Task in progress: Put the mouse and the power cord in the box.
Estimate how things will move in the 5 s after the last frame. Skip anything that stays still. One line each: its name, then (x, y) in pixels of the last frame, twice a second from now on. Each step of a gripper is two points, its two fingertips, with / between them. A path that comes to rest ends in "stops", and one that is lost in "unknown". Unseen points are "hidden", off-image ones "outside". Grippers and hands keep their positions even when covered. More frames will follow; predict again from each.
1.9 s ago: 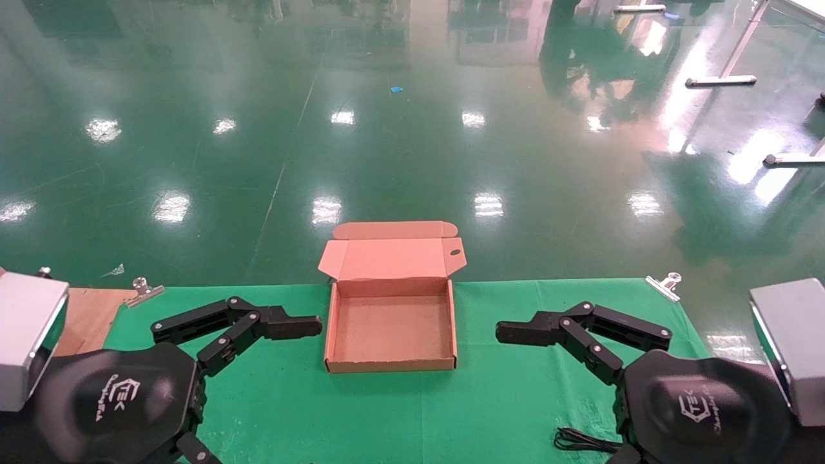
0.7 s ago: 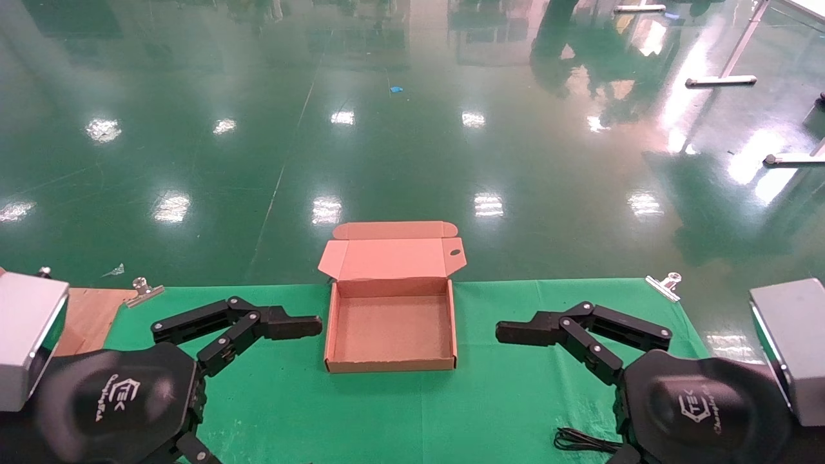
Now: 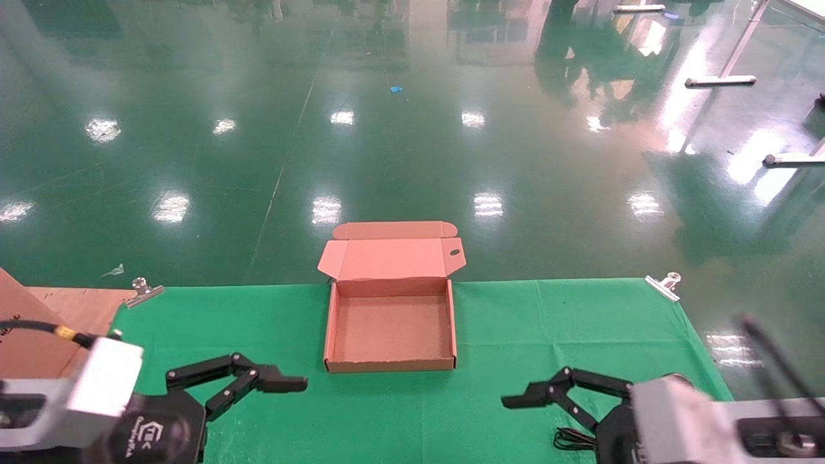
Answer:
black wired mouse: (666, 402) (666, 402) (666, 402) (666, 402) (666, 402) (666, 402) (666, 402) (662, 405) (610, 389) (497, 325) (446, 281)
bundled black power cord: hidden hidden hidden hidden hidden hidden hidden hidden hidden (282, 333) (319, 256)
robot's left gripper: outside/(304, 394) outside/(251, 442) outside/(206, 459) outside/(201, 450) outside/(196, 441) outside/(188, 450) outside outside outside/(217, 459) (273, 359)/(276, 348) (306, 271)/(309, 259)
robot's right gripper: outside/(507, 397) outside/(558, 421) outside/(578, 414) outside/(588, 416) outside/(592, 415) outside/(592, 418) (601, 459)/(593, 430) (594, 446)/(591, 437) (562, 391)/(561, 387) (502, 293)/(501, 288) (441, 222)/(440, 217)

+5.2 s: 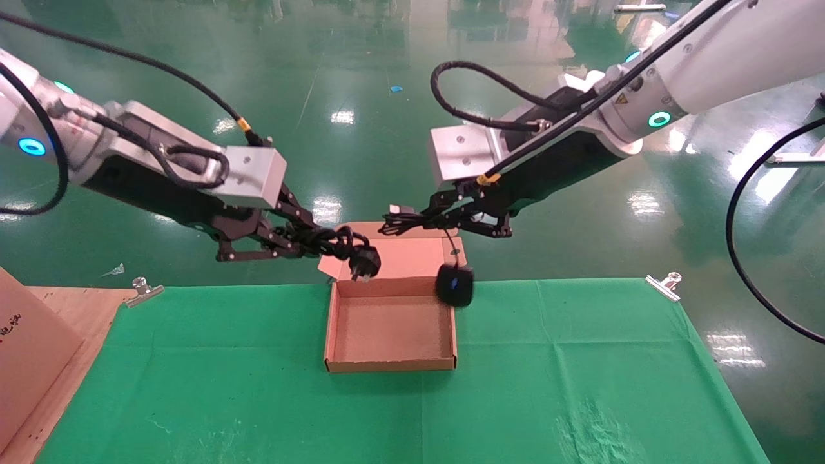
black wired mouse: (452, 281) (459, 300) (483, 333) (479, 339) (460, 346) (449, 331) (402, 323) (371, 300) stops
bundled black power cord: (327, 244) (344, 235) (390, 257) (391, 299) (389, 308) stops
robot's left gripper: (311, 269)/(314, 257) (336, 243)/(338, 233) (382, 268)/(382, 259) (383, 298)/(383, 289) (385, 300)/(385, 285) (366, 297)/(361, 264) (303, 307)/(293, 260) (267, 324)/(254, 276) (263, 334)/(250, 287) stops
robot's right gripper: (433, 224)/(432, 219) (443, 245)/(442, 240) (468, 278)/(467, 273) (474, 291)/(473, 287) (463, 293)/(463, 289) (432, 275)/(432, 270) (381, 271)/(380, 267) (361, 274)/(360, 270) (387, 294)/(386, 291) (388, 300)/(387, 294) (390, 306)/(387, 288)

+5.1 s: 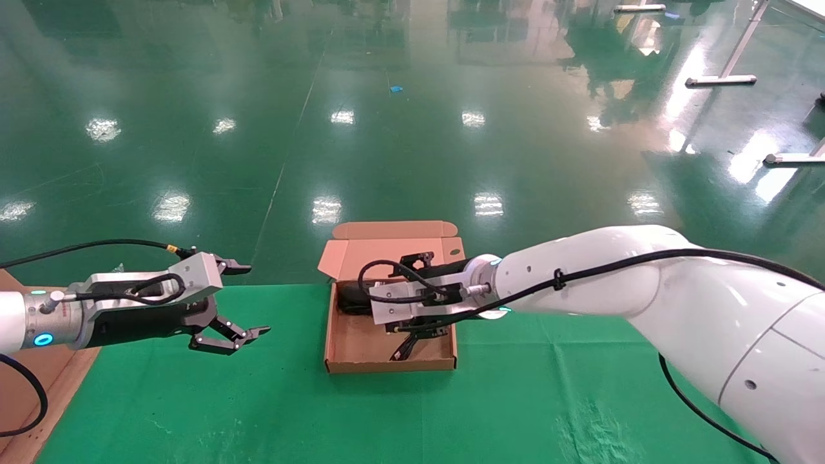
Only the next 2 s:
robot's left gripper: (267, 334)/(254, 286) (299, 331)/(282, 282) (321, 332)/(301, 277) (326, 355)/(309, 286) (316, 427)/(310, 326)
robot's right gripper: (390, 315)/(386, 290) (382, 362)/(387, 316) (384, 381)/(401, 323) (420, 387)/(439, 317) (488, 426)/(498, 326)

